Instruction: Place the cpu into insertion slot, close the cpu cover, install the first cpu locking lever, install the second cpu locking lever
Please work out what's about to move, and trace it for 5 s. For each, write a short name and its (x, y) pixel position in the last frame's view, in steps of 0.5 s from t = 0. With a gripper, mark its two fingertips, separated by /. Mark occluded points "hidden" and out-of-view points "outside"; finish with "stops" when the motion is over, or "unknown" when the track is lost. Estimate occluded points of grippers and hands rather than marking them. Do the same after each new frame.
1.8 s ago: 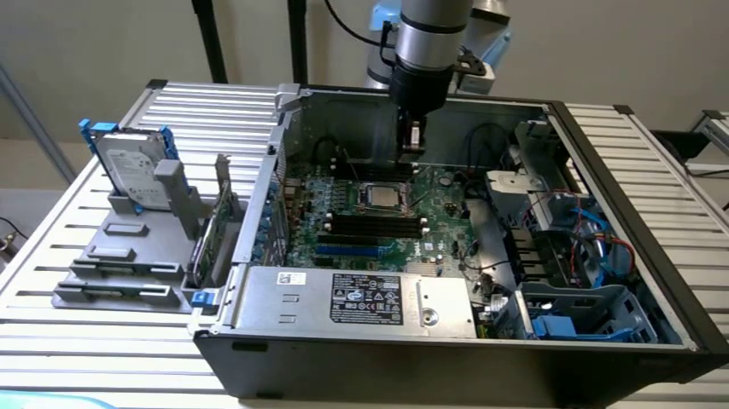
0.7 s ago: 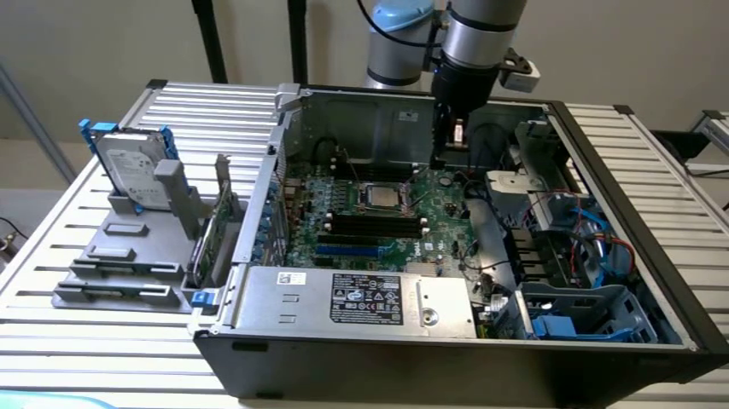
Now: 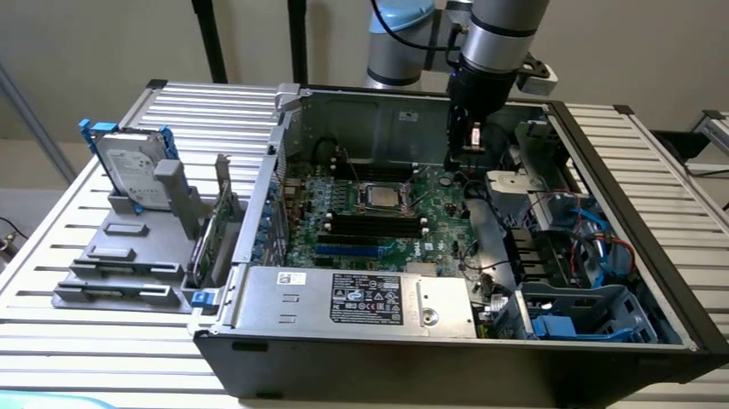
first metal CPU locking lever: (424, 195) (424, 195) (423, 195) (421, 193) (419, 191) (416, 189) (410, 187) (406, 187) (402, 186) (398, 188) (395, 190)
gripper: (451, 171)/(451, 170) (450, 175)/(450, 175) (449, 180)/(449, 180) (444, 182)/(443, 182) (436, 182)/(436, 181) (430, 181)/(430, 180) (423, 180)/(423, 180) (417, 180)/(417, 179) (410, 180)/(410, 180) (403, 181)/(403, 180) (393, 181)/(393, 181)

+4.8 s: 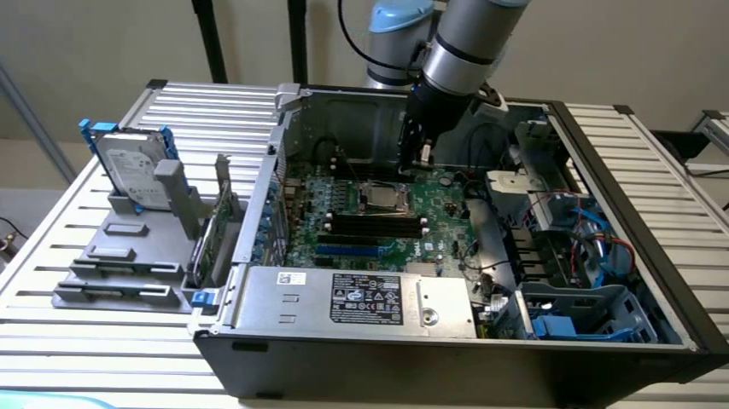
first metal CPU locking lever: (396, 189) (393, 191) (390, 194) (388, 197) (386, 199) (385, 202) (384, 205) stops
gripper: (397, 181)/(397, 181) (387, 182)/(387, 181) (379, 183)/(379, 183) (377, 183)/(377, 183) (372, 185)/(372, 184) (368, 188)/(368, 187) (366, 191)/(366, 191) (364, 194)/(364, 193) stops

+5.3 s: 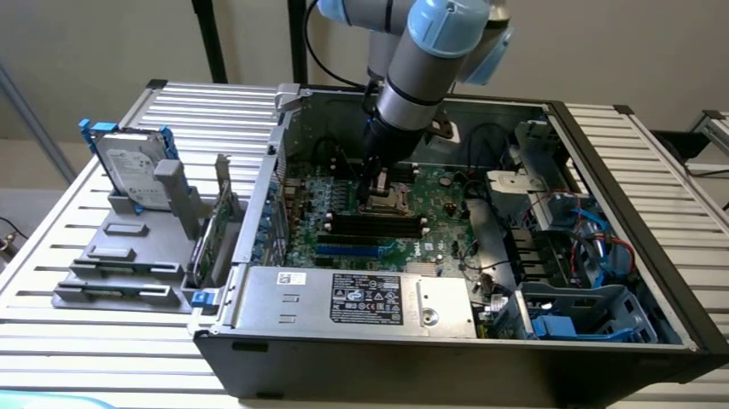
gripper: (362, 198)/(362, 198) (361, 194)/(361, 194) (355, 191)/(355, 191) (345, 189)/(345, 189) (340, 189)/(340, 189) (340, 189)/(340, 189) (340, 189)/(340, 188) (338, 189)/(338, 189) (333, 188)/(333, 188) stops

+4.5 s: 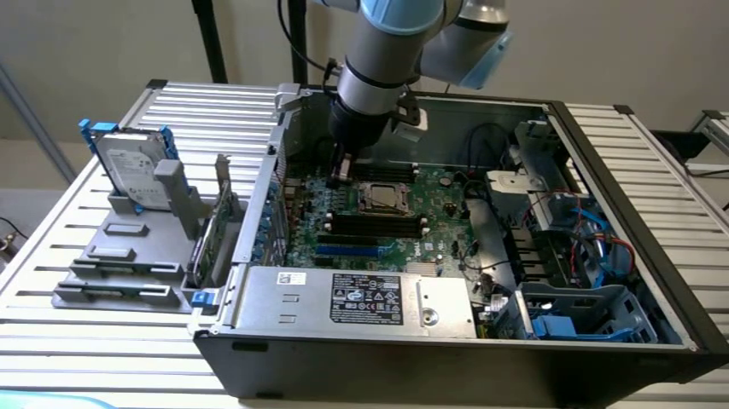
gripper: (333, 186)/(334, 186) (334, 183)/(335, 183) (335, 178)/(335, 178) (336, 174)/(336, 174) (335, 171)/(335, 171) (335, 170)/(335, 170) (334, 169)/(334, 169) (334, 167)/(334, 167) (334, 163)/(334, 163) stops

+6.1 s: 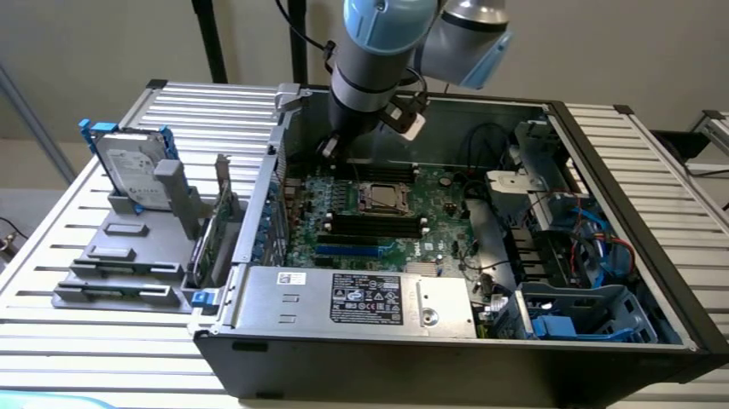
second metal CPU locking lever: (354, 165) (358, 164) (362, 164) (367, 166) (372, 168) (375, 169) stops
gripper: (341, 154)/(342, 153) (348, 154)/(348, 154) (357, 154)/(357, 154) (366, 155)/(367, 155) (367, 156)/(367, 155) (367, 159)/(367, 159) (367, 164)/(367, 164) (366, 168)/(367, 168) (366, 173)/(366, 172) stops

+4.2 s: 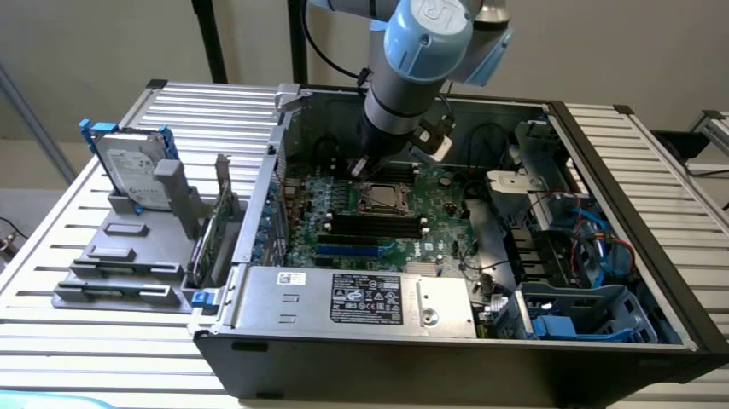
gripper: (366, 174)/(366, 174) (365, 176)/(365, 175) (365, 176)/(365, 176) (365, 176)/(365, 176) (366, 177)/(366, 176) (369, 177)/(370, 177) (372, 178)/(372, 177) (375, 178)/(376, 178) (378, 178)/(379, 178) stops

